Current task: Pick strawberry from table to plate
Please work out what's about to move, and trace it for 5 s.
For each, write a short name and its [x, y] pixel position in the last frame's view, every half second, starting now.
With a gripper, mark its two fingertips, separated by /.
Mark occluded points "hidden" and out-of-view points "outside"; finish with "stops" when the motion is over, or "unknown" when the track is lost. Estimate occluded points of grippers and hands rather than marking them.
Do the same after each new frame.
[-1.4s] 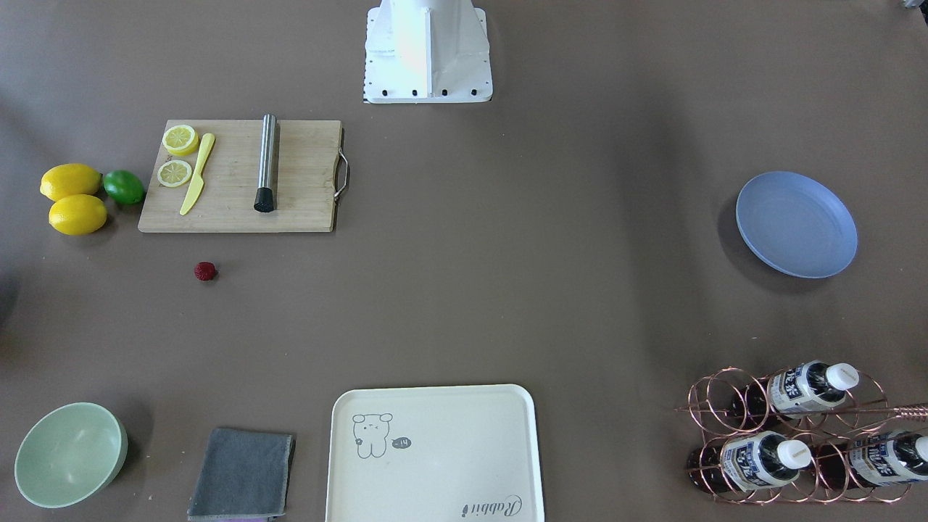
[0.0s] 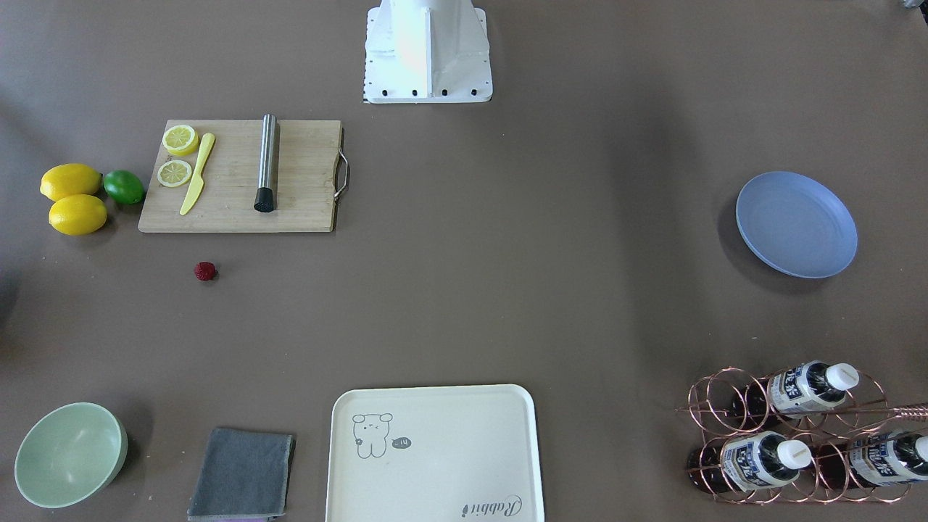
blue plate: [796, 225] [796, 225] [796, 225] [796, 225] [796, 225] [796, 225] [796, 225] [796, 225] [794, 225] [771, 231] [748, 237]
robot's left gripper: outside outside outside outside outside outside outside/[889, 209] [894, 237]/[850, 228] [867, 243]/[833, 236] [845, 242]/[840, 240] [811, 238]/[809, 237]

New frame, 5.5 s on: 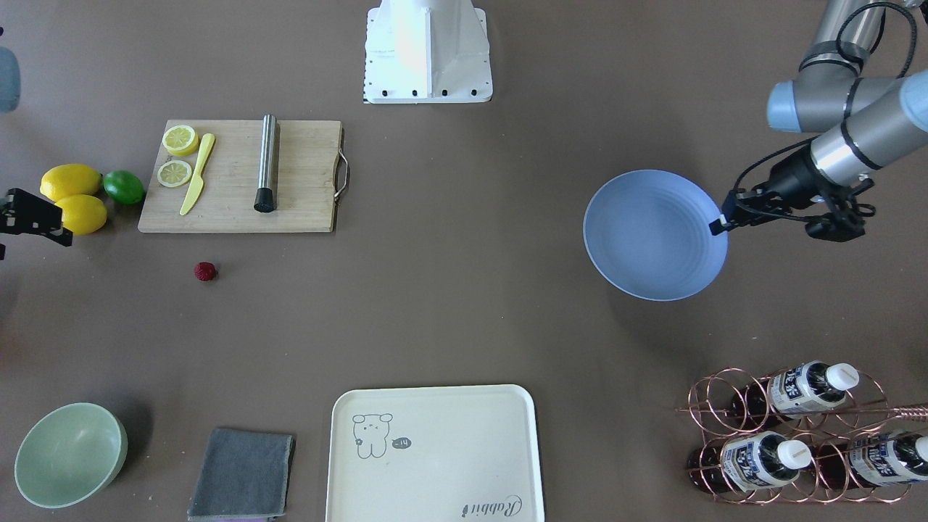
blue plate: [655, 235] [543, 226] [457, 215] [447, 214] [438, 213] [429, 212] stops
red strawberry: [206, 271] [206, 271] [206, 271] [207, 271] [209, 270] [210, 270] [222, 263] [257, 247] [374, 203] [407, 197] [427, 195]
robot's left gripper: [709, 231]/[707, 231] [583, 226]/[581, 226] [514, 208]/[512, 208] [493, 199]/[491, 199] [490, 199]/[488, 199] [498, 196]/[479, 195] [503, 193]/[475, 190] [534, 202]/[506, 199] [694, 236]/[662, 231] [814, 235]/[778, 228] [827, 224]/[790, 217]
robot's right gripper: [71, 240]/[9, 252] [159, 246]/[98, 257] [197, 269]/[140, 280] [220, 278]/[168, 290] [226, 270]/[179, 280] [228, 265]/[196, 271] [217, 267]/[201, 270] [261, 244]/[244, 248] [383, 201]/[367, 203] [433, 190]/[418, 191] [436, 195]/[421, 197]

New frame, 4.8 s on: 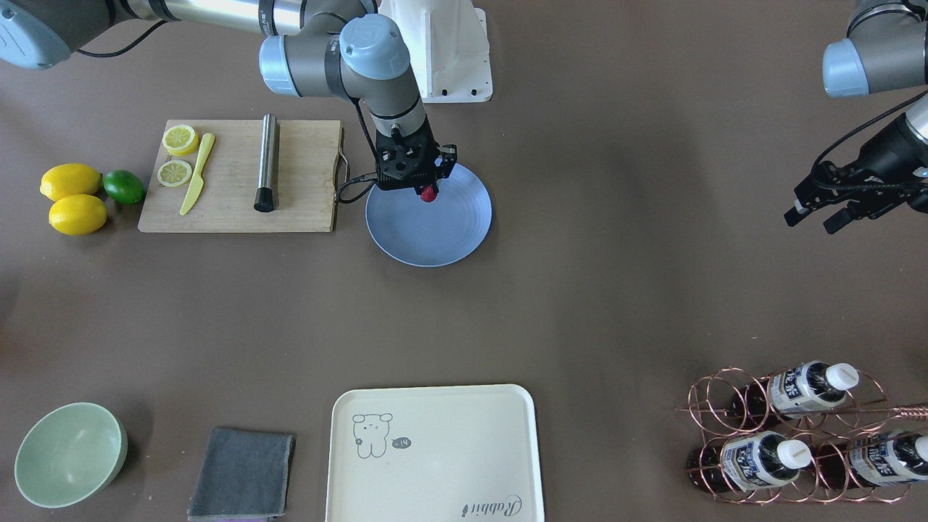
robot's left gripper: [825, 230]/[788, 222] [831, 218]/[792, 211] [835, 217]/[795, 210] [837, 217]/[797, 210] [859, 215]/[818, 209] [926, 200]/[879, 195] outside outside stops
robot's right gripper: [437, 192]/[422, 194] [435, 203]/[420, 205] [435, 208]/[419, 210] [439, 203]/[395, 209] [284, 217]/[228, 224] [25, 224]/outside outside outside stops

